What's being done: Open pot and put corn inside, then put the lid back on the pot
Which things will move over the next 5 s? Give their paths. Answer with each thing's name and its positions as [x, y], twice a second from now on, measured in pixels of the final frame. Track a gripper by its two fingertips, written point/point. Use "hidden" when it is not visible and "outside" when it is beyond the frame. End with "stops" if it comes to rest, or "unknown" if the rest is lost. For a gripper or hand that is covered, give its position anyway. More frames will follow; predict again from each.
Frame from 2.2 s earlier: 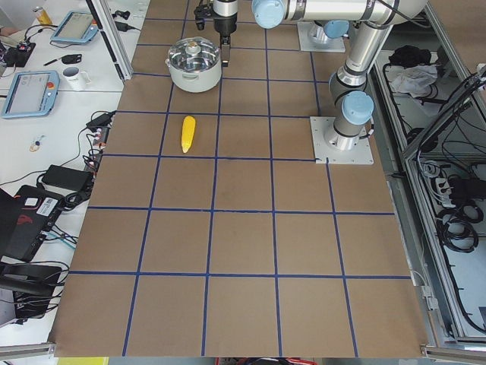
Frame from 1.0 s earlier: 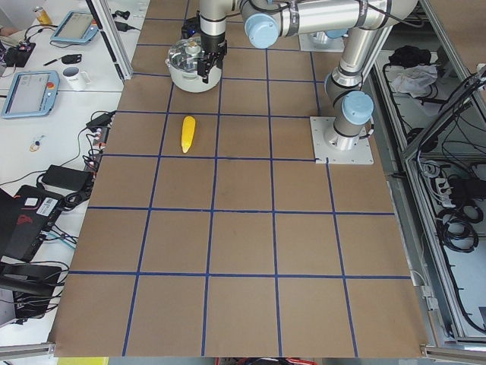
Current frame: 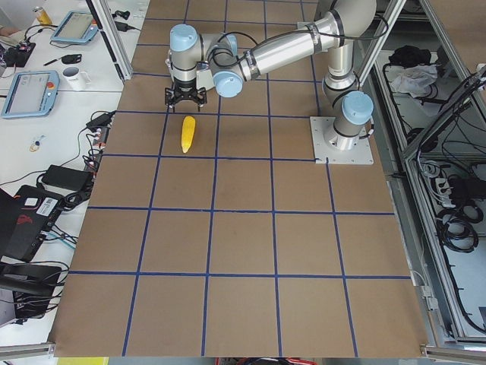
yellow corn cob: [188, 133] [188, 133] [188, 133] [188, 133] [188, 133] [188, 133] [188, 133] [186, 132] [184, 110] [183, 70] [184, 44]
robot's left gripper: [176, 113]/[199, 111] [179, 123]/[200, 123] [183, 130]/[203, 129] [183, 133]/[203, 133] [178, 135]/[198, 135] [178, 136]/[197, 136] [180, 137]/[197, 136] [182, 135]/[191, 135] [174, 111]/[184, 112] [174, 66]/[181, 68] [181, 43]/[188, 46]
robot's right gripper: outside outside [193, 23]/[197, 14] [189, 44]/[194, 34] [188, 51]/[192, 40] [189, 53]/[192, 43] [190, 52]/[191, 45] [189, 47]/[190, 41] [196, 22]/[196, 16] outside outside

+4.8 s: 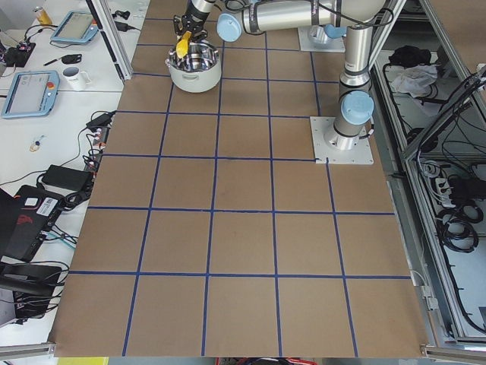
yellow corn cob: [183, 44] [186, 43] [188, 50] [191, 57] [191, 63] stops
glass pot lid with metal knob: hidden hidden hidden hidden hidden hidden hidden hidden [196, 31] [195, 41] [195, 49]
robot's left gripper: [178, 46]/[185, 49] [183, 45]/[189, 48] [186, 55]/[192, 57] [185, 55]/[194, 58] [181, 45]/[200, 51] [177, 53]/[198, 54] [175, 72]/[193, 63] [193, 73]/[202, 59] [210, 76]/[211, 61] [219, 81]/[220, 66] [223, 78]/[224, 62]
robot's right gripper: outside outside outside outside outside outside outside [203, 0]/outside [193, 29]/[195, 23] [193, 40]/[195, 34] [191, 44]/[192, 38]

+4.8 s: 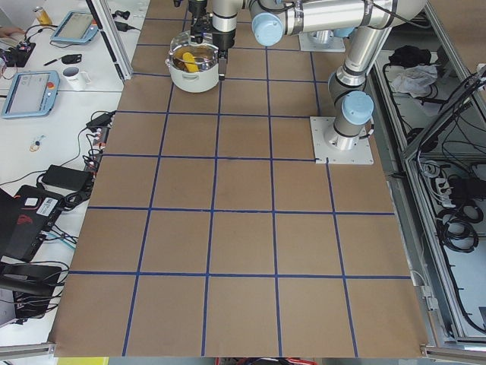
robot's left gripper: [222, 80]/[223, 65] [225, 75]/[226, 60] [226, 75]/[228, 59] [229, 72]/[231, 57] [229, 73]/[231, 57] [230, 73]/[231, 58] stops
robot's right gripper: [193, 43]/[194, 37] [189, 47]/[191, 40] [189, 50]/[190, 43] [189, 50]/[190, 44] [189, 50]/[190, 44] [190, 50]/[191, 44] [190, 51]/[191, 45] [190, 50]/[191, 44] [190, 44]/[191, 32] [209, 7]/outside outside

